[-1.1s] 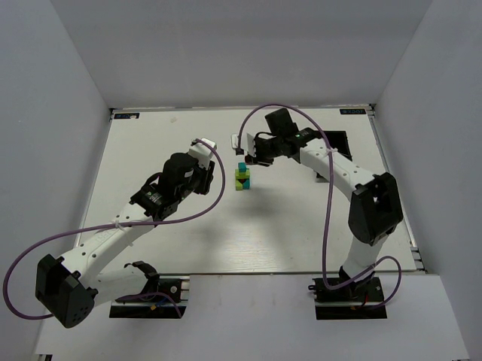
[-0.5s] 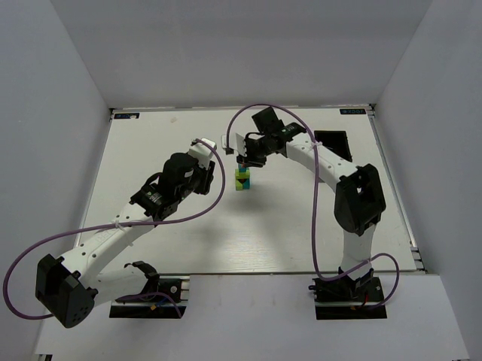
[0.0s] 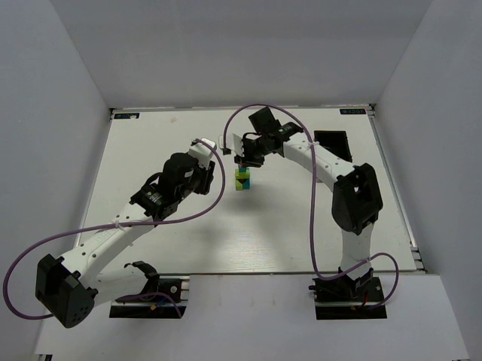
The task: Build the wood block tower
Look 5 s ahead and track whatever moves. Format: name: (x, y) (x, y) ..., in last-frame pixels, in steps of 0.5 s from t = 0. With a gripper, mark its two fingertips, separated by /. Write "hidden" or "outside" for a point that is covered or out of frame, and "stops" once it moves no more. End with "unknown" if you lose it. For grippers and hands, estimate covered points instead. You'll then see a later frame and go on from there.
robot's right gripper: (243, 166)/(242, 159) (241, 168)/(241, 161) (241, 168)/(241, 161) (242, 167)/(241, 160) (241, 166)/(241, 159) (241, 166)/(241, 159) (241, 166)/(241, 159) (242, 167)/(241, 159) (242, 169)/(241, 157) (242, 173)/(241, 151) (254, 172)/(255, 148)

